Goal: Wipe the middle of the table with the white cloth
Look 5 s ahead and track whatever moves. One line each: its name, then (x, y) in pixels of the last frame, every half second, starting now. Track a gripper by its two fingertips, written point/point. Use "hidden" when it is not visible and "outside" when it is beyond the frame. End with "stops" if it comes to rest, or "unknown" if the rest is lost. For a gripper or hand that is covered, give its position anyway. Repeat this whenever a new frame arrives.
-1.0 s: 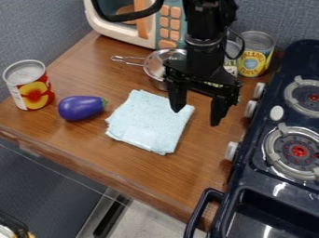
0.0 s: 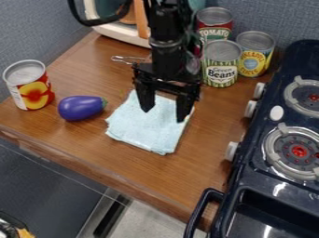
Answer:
white cloth: (150, 122) (150, 122) (151, 121) (141, 129) (131, 137) (122, 151) (122, 151) (129, 135) (135, 125) (140, 120) (144, 116)
black robot gripper: (147, 110)/(180, 122) (149, 115)/(179, 126) (150, 116)/(179, 127) (140, 124)/(170, 134) (130, 132)/(161, 141) (119, 147)/(151, 158) (118, 148)/(150, 160) (127, 129)/(158, 138) (134, 120)/(164, 128) (138, 115)/(168, 123) (142, 112)/(172, 120)

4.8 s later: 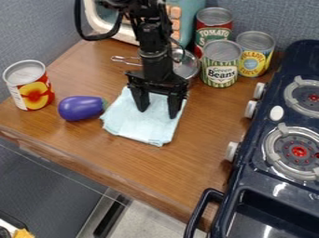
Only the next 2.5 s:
white cloth: (144, 115) (143, 118) (142, 121) (140, 124) (143, 125) (146, 126)
black robot gripper: (142, 111)/(172, 118) (141, 114)/(172, 121) (140, 117)/(172, 124) (139, 120)/(171, 128) (142, 119)/(174, 128) (145, 119)/(177, 128)

